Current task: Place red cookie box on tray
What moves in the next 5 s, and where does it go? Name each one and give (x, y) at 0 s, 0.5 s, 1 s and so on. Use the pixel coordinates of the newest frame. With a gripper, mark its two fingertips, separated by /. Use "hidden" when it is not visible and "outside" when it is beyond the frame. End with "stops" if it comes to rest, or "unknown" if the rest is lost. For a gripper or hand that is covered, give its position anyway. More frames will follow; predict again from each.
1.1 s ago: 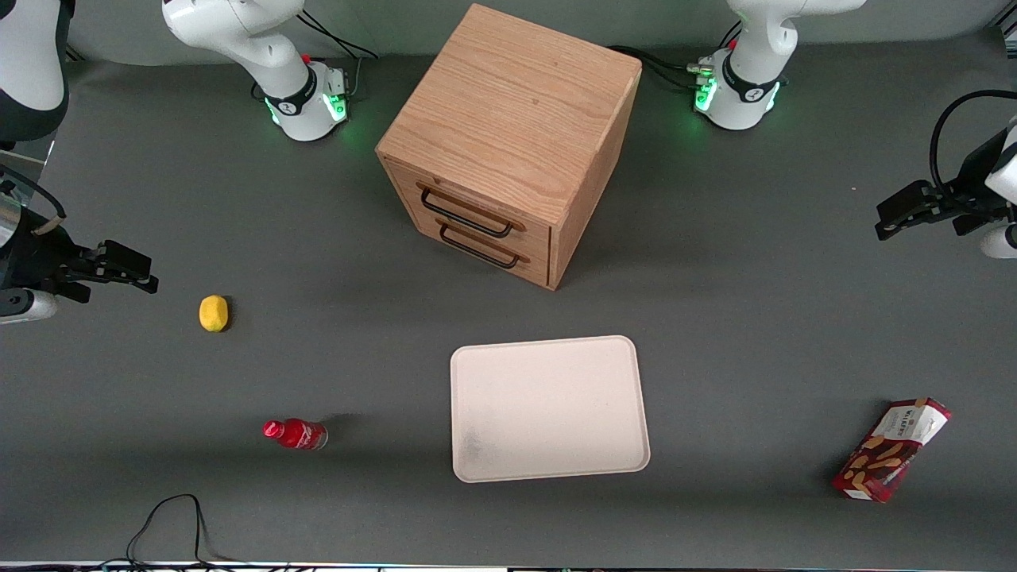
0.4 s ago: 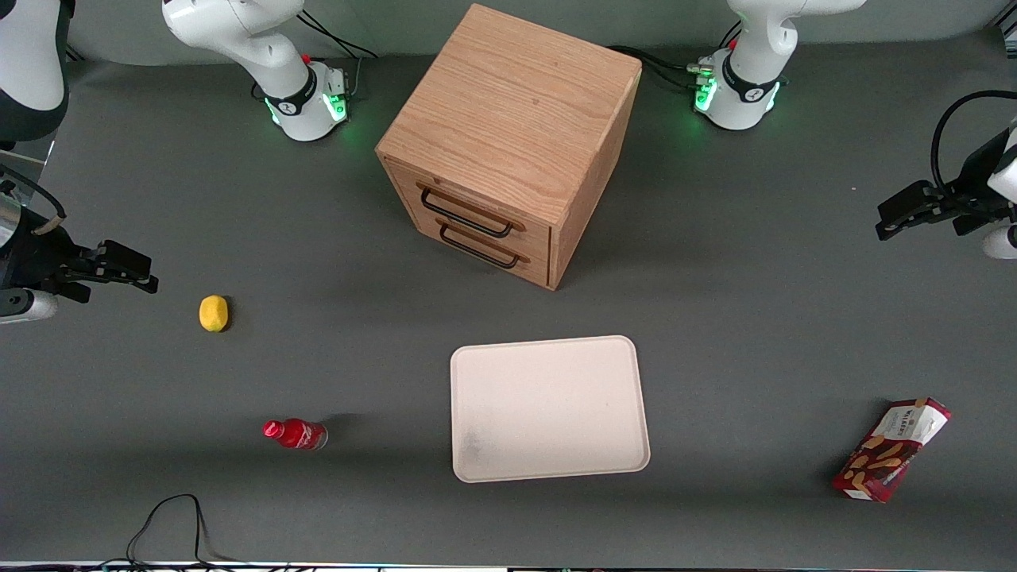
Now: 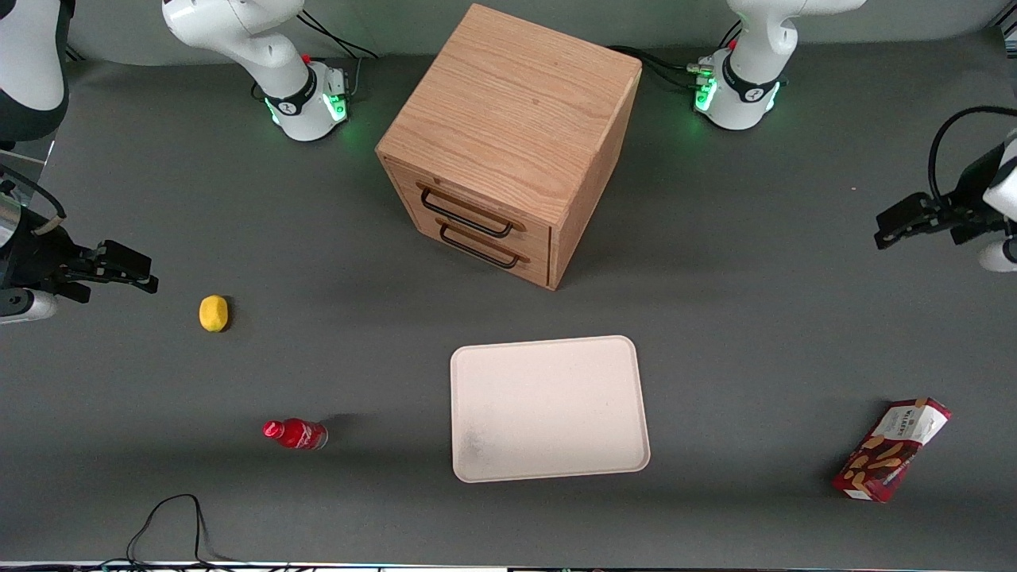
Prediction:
red cookie box: (893, 450) (893, 450) (893, 450) (893, 450) (893, 450) (893, 450) (893, 450) (893, 450) (913, 427) (941, 395) (951, 364)
gripper: (879, 241)/(950, 237) (948, 313)/outside (1015, 347)/outside (985, 350)/outside (923, 392)/(979, 427) (895, 420)/(947, 452) (873, 431)/(923, 460) (878, 440)/(904, 453) (888, 445)/(890, 445) (923, 415)/(925, 416) (990, 347)/(993, 349)

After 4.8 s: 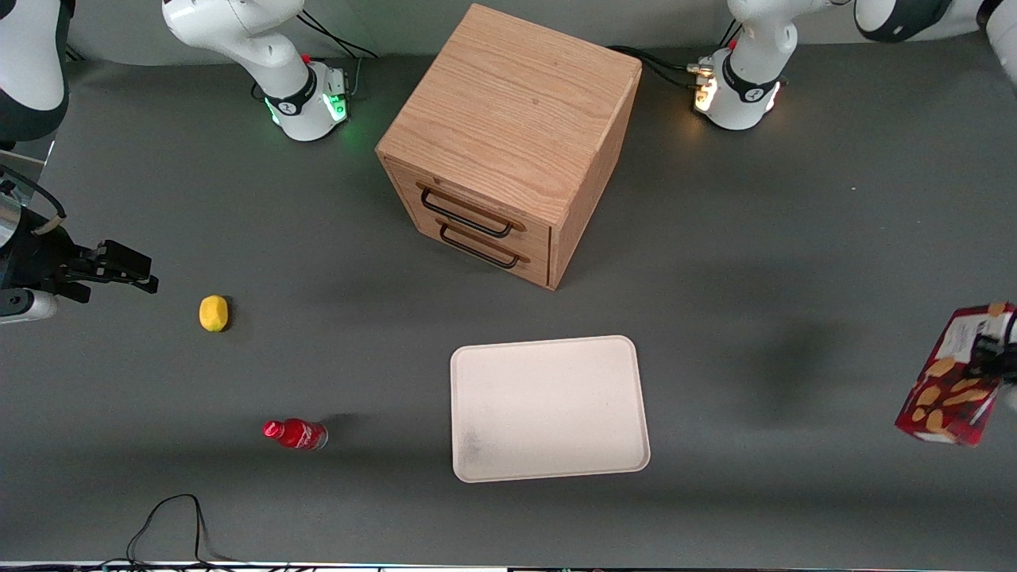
red cookie box: (960, 373) (933, 345) (885, 318) (747, 305) (665, 319) (648, 351) (634, 385) (629, 398) stops
gripper: (966, 374)/(968, 375) outside (881, 320)/(884, 320) (745, 303)/(747, 303) (660, 312)/(662, 312) (642, 356)/(644, 356) (630, 390)/(632, 390) (625, 399)/(627, 399) (614, 403)/(642, 398) (628, 392)/(680, 381) (732, 319)/(799, 305)

